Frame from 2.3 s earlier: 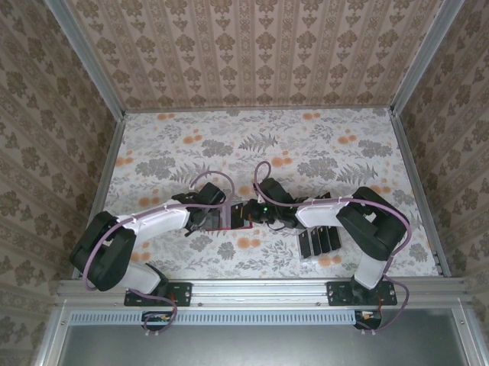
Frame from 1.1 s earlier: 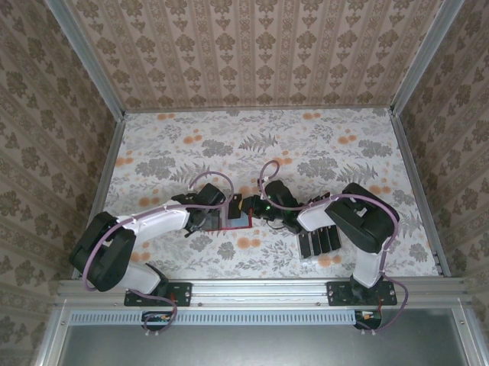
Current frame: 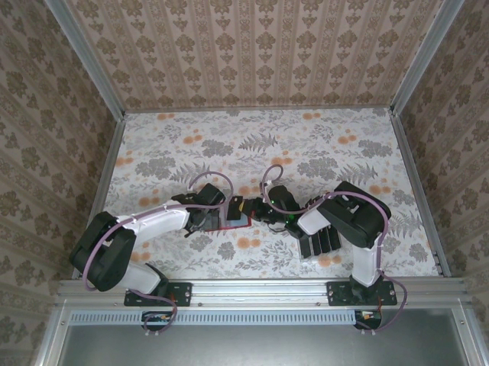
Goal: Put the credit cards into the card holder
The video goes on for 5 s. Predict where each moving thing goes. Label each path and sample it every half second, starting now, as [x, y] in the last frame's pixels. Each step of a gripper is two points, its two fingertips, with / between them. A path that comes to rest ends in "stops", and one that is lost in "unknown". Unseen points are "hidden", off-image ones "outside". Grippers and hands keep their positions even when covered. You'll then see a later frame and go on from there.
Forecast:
black credit card: [235, 208] [234, 208] [233, 208] [232, 208] [231, 210] [229, 212] [227, 215] [222, 215] stops
robot's left gripper: [182, 220]/[209, 220] [182, 220]/[209, 220] [182, 220]/[209, 220] [182, 220]/[209, 220] [182, 220]/[209, 220] [182, 220]/[209, 220] [182, 220]/[209, 220] [182, 219]/[209, 220] [176, 213]/[203, 208] [172, 220]/[198, 214] [172, 224]/[198, 217]
robot's right gripper: [240, 207]/[241, 207] [240, 206]/[241, 206] [239, 206]/[239, 206] [237, 207]/[237, 207] [237, 209]/[238, 209] [236, 214]/[237, 214] [233, 214]/[233, 214] [228, 214]/[228, 214] [225, 212]/[233, 215] [229, 208]/[232, 209] [232, 214]/[234, 214]

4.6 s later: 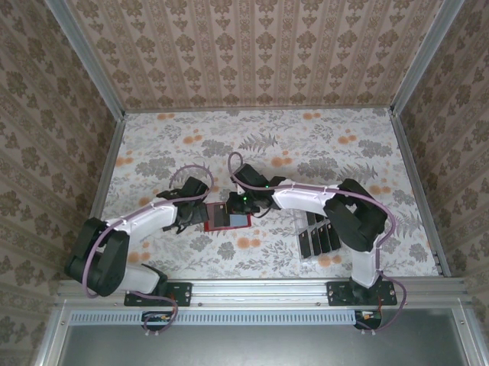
robot's left gripper: [171, 222]/[198, 215] [172, 224]/[199, 217] [174, 224]/[200, 217] [174, 224]/[200, 217] [175, 222]/[201, 215] [175, 221]/[202, 215] [176, 221]/[203, 215] [178, 220]/[204, 215] [184, 217]/[210, 210] [189, 219]/[215, 212] [196, 217]/[222, 214]
robot's right gripper: [229, 209]/[231, 209] [230, 214]/[232, 214] [223, 214]/[224, 214] [227, 216]/[230, 216] [236, 215]/[238, 215] [234, 213]/[235, 213] [231, 219]/[232, 219] [227, 212]/[234, 211] [239, 207]/[249, 205] [239, 213]/[249, 210] [230, 213]/[240, 213]

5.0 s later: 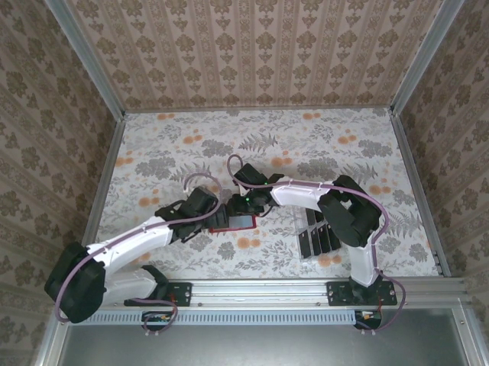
robot's left gripper: [195, 217]/[222, 213] [201, 218]/[228, 218] [200, 218]/[227, 218] [207, 221]/[233, 224] [209, 219]/[236, 222] [204, 221]/[230, 223] [199, 225]/[226, 226] [199, 223]/[226, 223] [201, 220]/[228, 222] [202, 223]/[228, 224] [199, 225]/[225, 225]
robot's right gripper: [230, 213]/[240, 213] [229, 212]/[240, 213] [228, 211]/[238, 212] [227, 211]/[237, 213] [227, 211]/[237, 213] [226, 212]/[237, 213] [227, 206]/[239, 208] [231, 212]/[243, 213] [225, 211]/[236, 213] [225, 211]/[236, 213] [228, 202]/[239, 205]

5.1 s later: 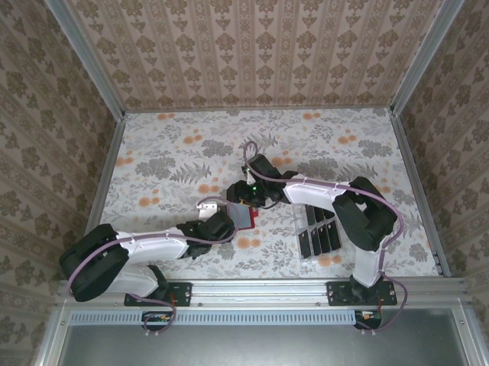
robot's left gripper: [199, 225]/[225, 225] [199, 225]/[225, 225] [199, 221]/[226, 220] [199, 222]/[225, 222] [198, 225]/[224, 225] [197, 225]/[224, 224] [195, 224]/[222, 223] [177, 223]/[204, 218] [174, 227]/[201, 219] [177, 220]/[203, 212] [186, 213]/[212, 207]
robot's right gripper: [228, 199]/[240, 202] [231, 203]/[242, 205] [221, 208]/[233, 210] [220, 209]/[231, 211] [220, 208]/[232, 210] [226, 198]/[238, 200] [224, 210]/[235, 212] [208, 211]/[219, 213] [203, 212]/[215, 214] [220, 193]/[233, 194] [291, 227]/[305, 227]

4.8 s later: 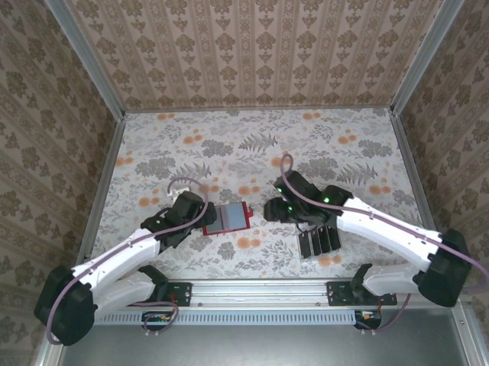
black credit card: [305, 244] [305, 244] [305, 244] [303, 245] [291, 238] [270, 227] [250, 216] [233, 211] [227, 210] [229, 210] [231, 209]
robot's left gripper: [182, 215]/[208, 209] [191, 212]/[217, 206] [193, 209]/[218, 203] [193, 209]/[218, 202] [193, 208]/[218, 202] [193, 209]/[218, 202] [185, 211]/[210, 205] [176, 219]/[203, 212] [179, 224]/[205, 217] [182, 223]/[209, 217] [183, 226]/[209, 221]
robot's right gripper: [267, 212]/[282, 212] [300, 234]/[311, 233] [301, 240]/[311, 238] [300, 242]/[308, 241] [302, 242]/[304, 242] [301, 240]/[302, 240] [270, 216]/[271, 216] [230, 210]/[230, 210] [234, 207]/[234, 207] stops

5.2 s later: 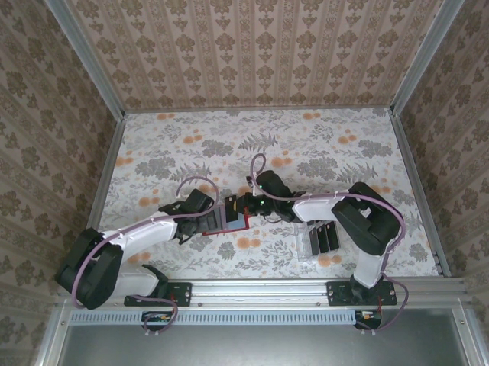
black credit card: [231, 208] [228, 207] [228, 207] [227, 210] [226, 216] [225, 217] [219, 218] [218, 219] [218, 219] [218, 219] [212, 219]
robot's left gripper: [182, 226]/[208, 221] [182, 226]/[208, 221] [182, 226]/[208, 221] [182, 226]/[208, 221] [182, 226]/[208, 221] [182, 226]/[208, 221] [182, 226]/[208, 221] [177, 223]/[203, 215] [172, 227]/[198, 219] stops
robot's right gripper: [235, 207]/[235, 207] [232, 206]/[233, 206] [232, 206]/[232, 206] [231, 209]/[232, 209] [230, 214]/[230, 215] [230, 217]/[230, 217] [223, 217]/[223, 217] [218, 216]/[229, 217] [229, 212]/[230, 212] [227, 216]/[228, 216] [220, 216]/[220, 216]

